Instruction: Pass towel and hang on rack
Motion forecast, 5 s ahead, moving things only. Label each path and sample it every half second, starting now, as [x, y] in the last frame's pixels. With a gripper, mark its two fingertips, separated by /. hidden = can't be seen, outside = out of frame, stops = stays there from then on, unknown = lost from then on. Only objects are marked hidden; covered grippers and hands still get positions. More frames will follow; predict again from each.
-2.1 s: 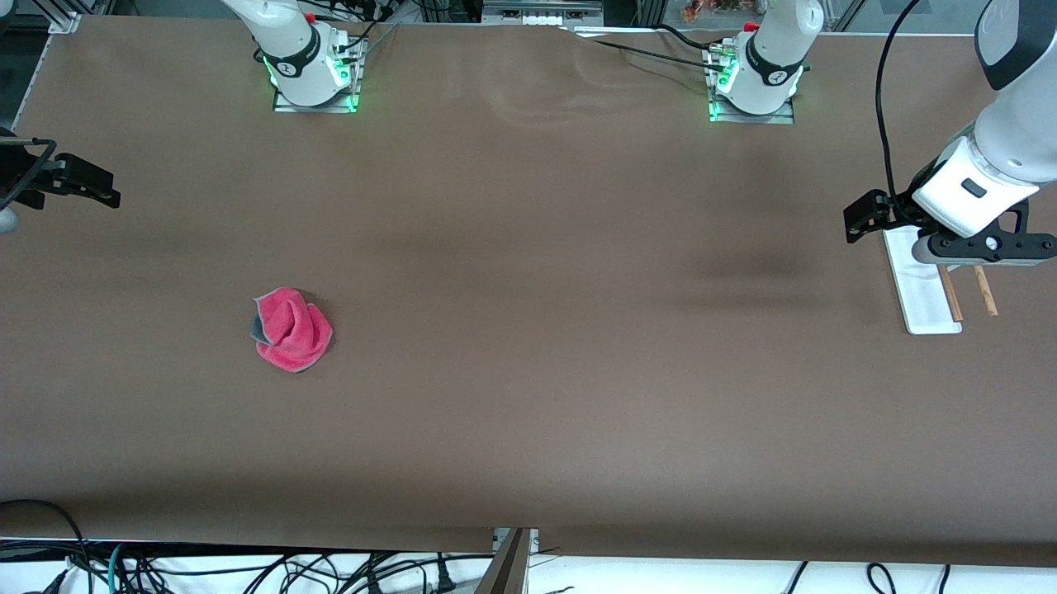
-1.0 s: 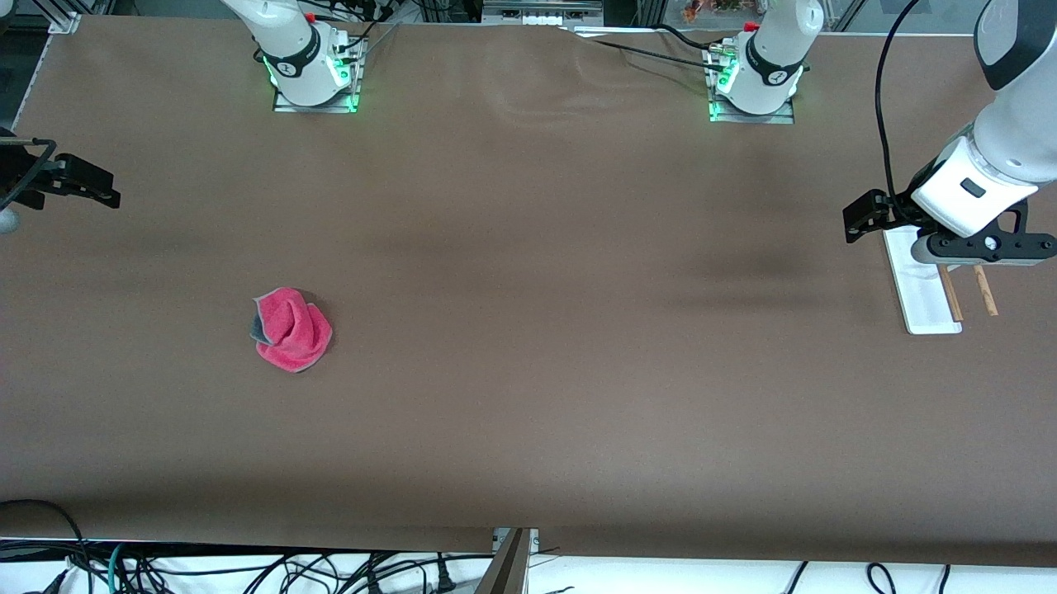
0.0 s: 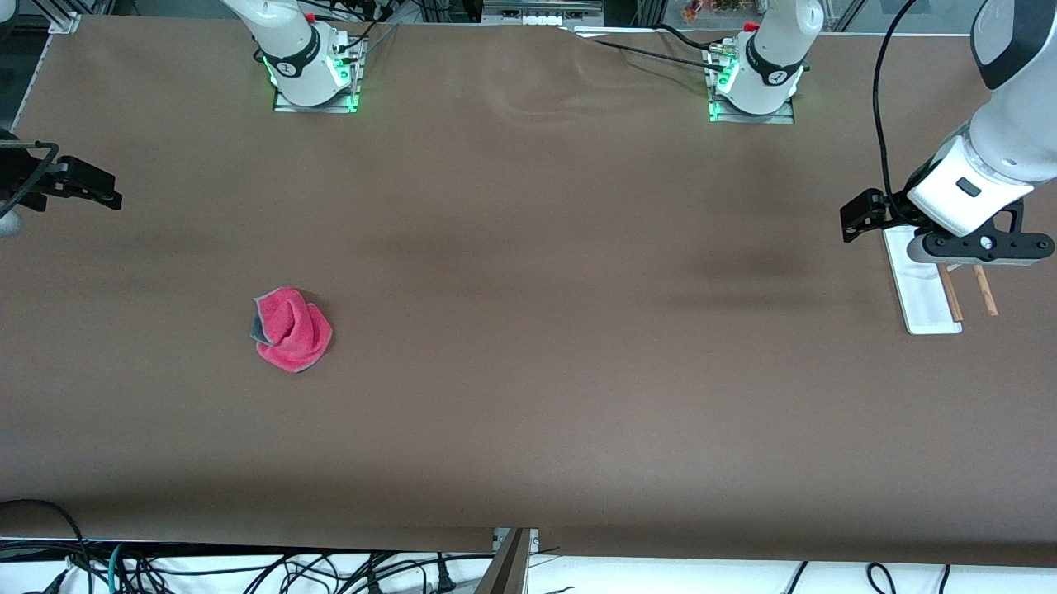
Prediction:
robot's right gripper: [47, 204]/[116, 203] [54, 211]/[122, 210] [104, 258]/[166, 255] [188, 309]/[240, 302] [218, 319]/[265, 310] [225, 330]/[264, 313] [241, 332]/[276, 314] [254, 329]/[285, 313] [258, 326]/[277, 316] [262, 323]/[273, 317] [267, 320]/[269, 319]

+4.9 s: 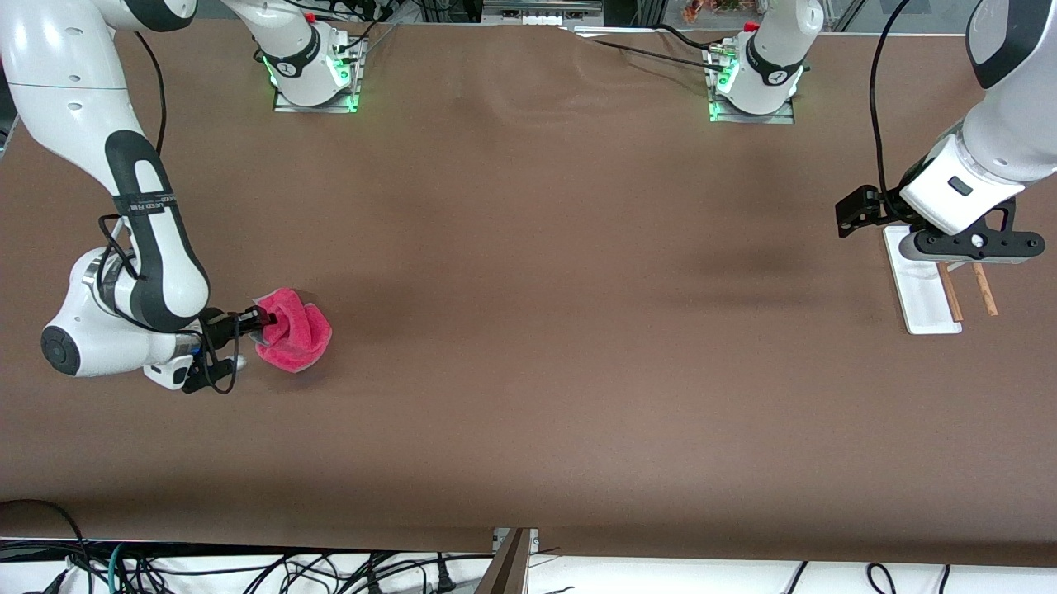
pink towel: [292, 330] [289, 338] [275, 343] [308, 338] [358, 328] [438, 304] [500, 277] [533, 253] [549, 244] stops
robot's left gripper: [843, 230]/[908, 232] [843, 230]/[908, 232] [843, 230]/[908, 232] [843, 230]/[908, 232] [842, 229]/[907, 231] [816, 233]/[878, 238] [730, 254]/[779, 266] [698, 244]/[730, 279] [693, 250]/[702, 302] [651, 250]/[654, 302] [597, 234]/[600, 284]
robot's right gripper: [263, 322]/[272, 318] [257, 325]/[258, 325] [237, 327]/[238, 327] [256, 324]/[257, 324] [332, 304]/[334, 304] [424, 273]/[425, 272] [507, 239]/[509, 239] [547, 215]/[549, 214] [563, 208]/[564, 208] stops

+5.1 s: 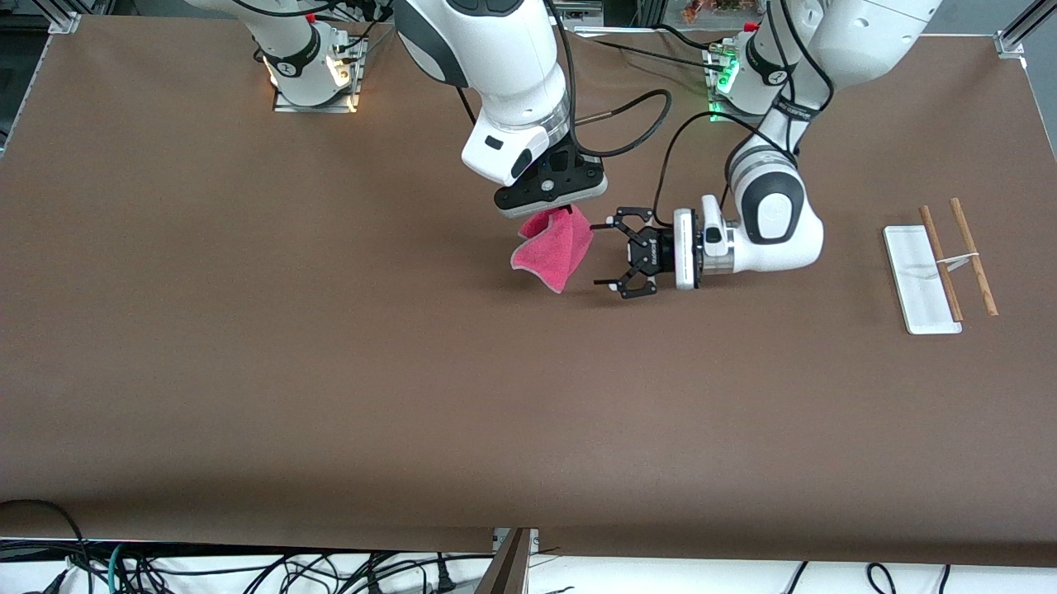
pink towel: [553, 246] [553, 246] [552, 243] [556, 246] [582, 272] [609, 316] [654, 344] [727, 336] [796, 325] [859, 310] [914, 294]
robot's left gripper: [590, 230]/[594, 280] [567, 215]/[570, 260] [563, 235]/[564, 244] [566, 241]/[566, 243] [573, 249]/[573, 251] [602, 285]/[603, 287] [651, 306]/[652, 307] [727, 306]/[727, 307] [806, 298]/[806, 299] [877, 279]/[877, 280] [951, 249]/[952, 250]
robot's right gripper: [565, 210]/[566, 210] [565, 211]/[566, 211] [564, 211]/[566, 211] [558, 215]/[568, 212] [532, 217]/[587, 203] [467, 229]/[528, 210] [345, 266]/[413, 249] [256, 295]/[328, 282] [136, 312]/[209, 303] [82, 267]/[154, 261] [30, 226]/[106, 225]

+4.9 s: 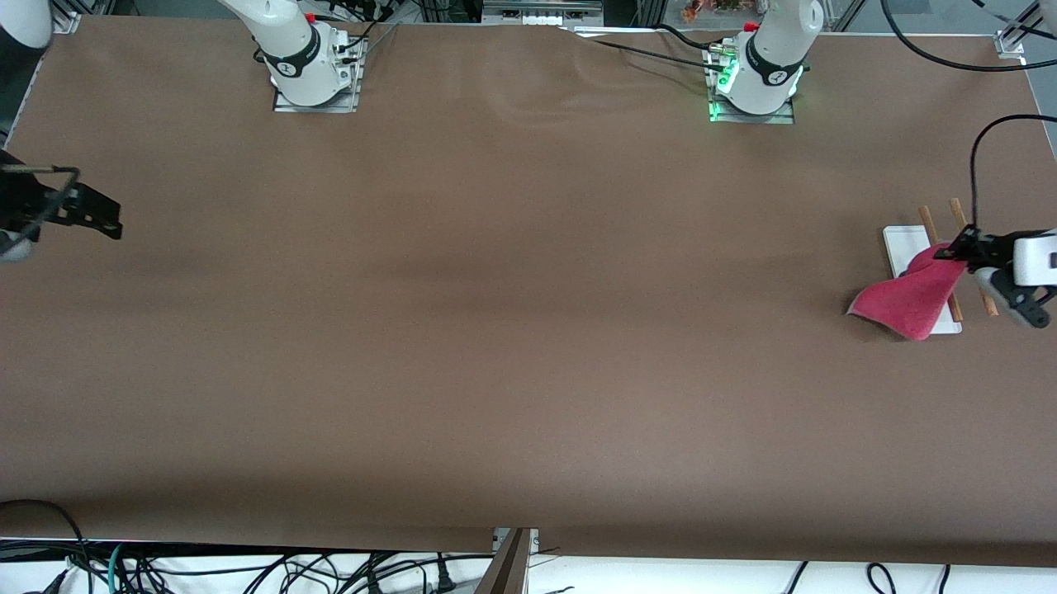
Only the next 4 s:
pink towel: [912, 297] [929, 279] [946, 261] stops
robot's left gripper: [940, 254]/[940, 255] [987, 224]/[988, 225] [1000, 241]/[1001, 242] [996, 244]/[1005, 252] [1012, 241]/[1049, 269] [1036, 241]/outside [977, 247]/[1034, 268] [887, 244]/[947, 251] [871, 212]/[934, 214]
robot's right gripper: [38, 233]/[114, 232] [53, 204]/[126, 201] [83, 206]/[150, 202] stops

